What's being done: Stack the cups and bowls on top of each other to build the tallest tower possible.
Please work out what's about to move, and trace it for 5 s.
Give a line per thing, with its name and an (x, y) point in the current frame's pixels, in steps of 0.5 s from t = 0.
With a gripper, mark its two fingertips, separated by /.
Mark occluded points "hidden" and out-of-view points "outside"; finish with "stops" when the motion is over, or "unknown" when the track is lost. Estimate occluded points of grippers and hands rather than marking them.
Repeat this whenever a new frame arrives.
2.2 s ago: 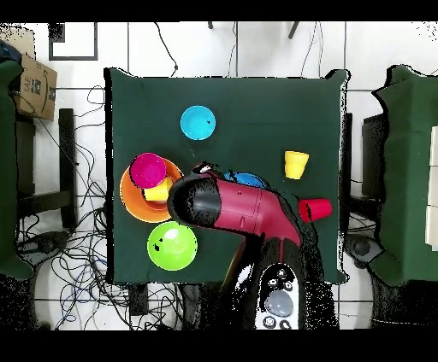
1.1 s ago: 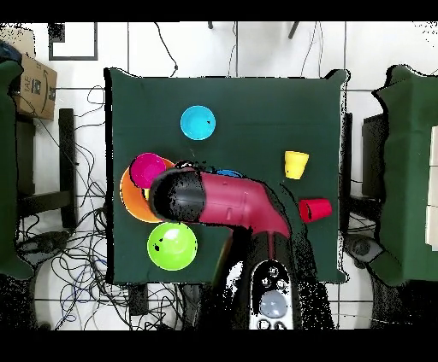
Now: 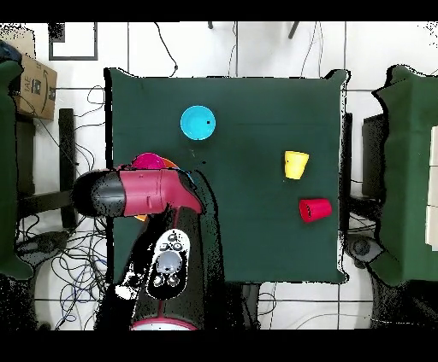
large blue bowl: (171, 193) (165, 201) (163, 207) (162, 207) (161, 203) (161, 200) (159, 199) (157, 200) (155, 202) (152, 208) (151, 207)
magenta cup: (148, 171) (147, 173) (145, 175) (144, 173) (142, 173) stops
gripper: (151, 176)/(151, 176) (146, 185)/(146, 185) (148, 189)/(148, 189) (146, 189)/(146, 189) (143, 183)/(143, 183) (143, 180)/(143, 180) (142, 180)/(142, 180) (140, 180)/(140, 180) (134, 177)/(143, 183) stops

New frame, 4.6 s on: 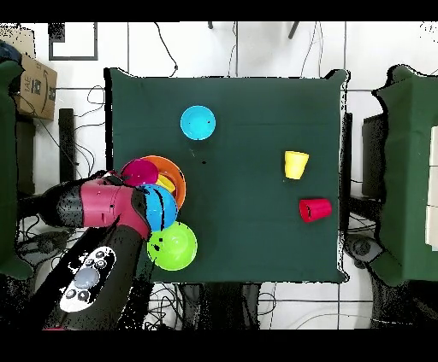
gripper: (132, 176)/(143, 184) (133, 174)/(144, 183) (134, 164)/(146, 174) (134, 155)/(146, 166) (151, 140)/(163, 154) (223, 142)/(233, 156) (230, 147)/(241, 159) (212, 146)/(224, 156) (206, 151)/(218, 160) (212, 145)/(223, 154) (214, 135)/(225, 144)

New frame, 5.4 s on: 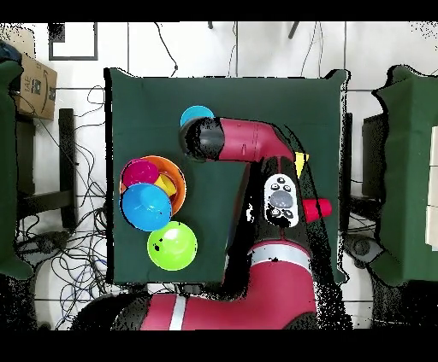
gripper: (213, 129)/(224, 137) (210, 121)/(222, 129) (211, 114)/(222, 122) (209, 118)/(220, 126) (208, 123)/(218, 130) (206, 125)/(217, 132) (206, 122)/(217, 129) (206, 124)/(216, 131) (206, 126)/(216, 133) (210, 122)/(211, 123) (210, 120)/(211, 121)

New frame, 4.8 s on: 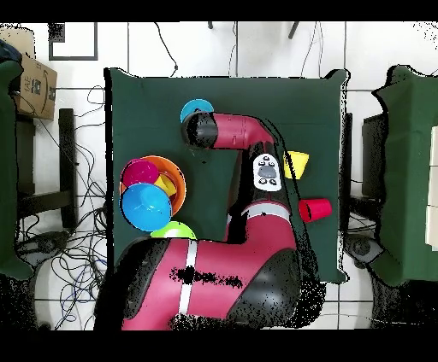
small light blue bowl: (197, 116) (197, 116) (188, 130) (172, 146) (150, 170) (141, 199) (144, 210) (137, 222) (132, 228) (143, 231) (162, 239)
gripper: (210, 121)/(211, 121) (210, 121)/(210, 121) (203, 135)/(203, 135) (189, 152)/(189, 152) (166, 177)/(166, 177) (158, 209)/(158, 209) (162, 218)/(162, 218) (152, 228)/(152, 228) (147, 236)/(147, 236) (153, 239)/(154, 239) (153, 236)/(164, 244)

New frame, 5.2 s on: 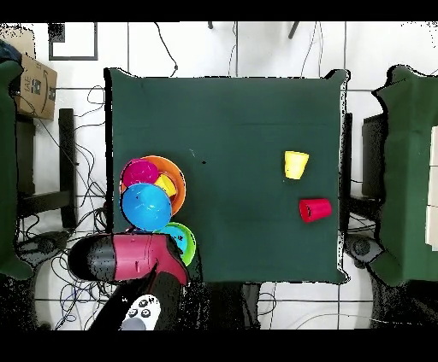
gripper: (154, 235)/(166, 243) (154, 234)/(165, 242) (161, 230)/(172, 238) (190, 212)/(201, 220) (204, 217)/(215, 223) (195, 228)/(206, 232) (186, 224)/(198, 229) (179, 220)/(192, 224) (178, 222)/(191, 225) (189, 236)/(202, 238) (190, 243)/(202, 244)

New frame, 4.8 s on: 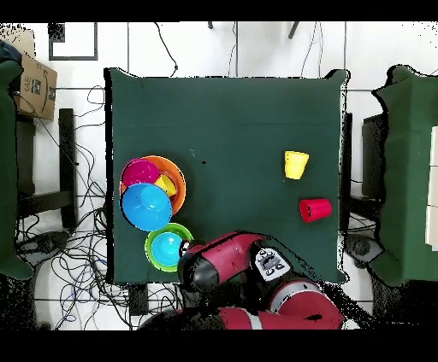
large blue bowl: (146, 207) (146, 207) (146, 207) (146, 207) (146, 207) (146, 207) (146, 207) (146, 207) (144, 204) (136, 191) (134, 188)
small light blue bowl: (168, 249) (164, 249) (157, 250) (154, 251) (166, 251) (168, 269) (168, 269) (169, 267) (168, 247) (163, 231) (152, 223)
green bowl: (169, 247) (168, 248) (158, 251) (156, 251) (163, 251) (172, 268) (170, 268) (169, 265) (170, 245) (164, 231) (154, 224)
gripper: (192, 242)/(204, 243) (183, 241)/(195, 241) (168, 241)/(181, 241) (168, 244)/(181, 244) (181, 253)/(193, 252) (190, 260)/(194, 260) (190, 261)/(194, 260) (190, 255)/(193, 255) (191, 238)/(191, 238) (191, 233)/(191, 233) (180, 230)/(180, 230)

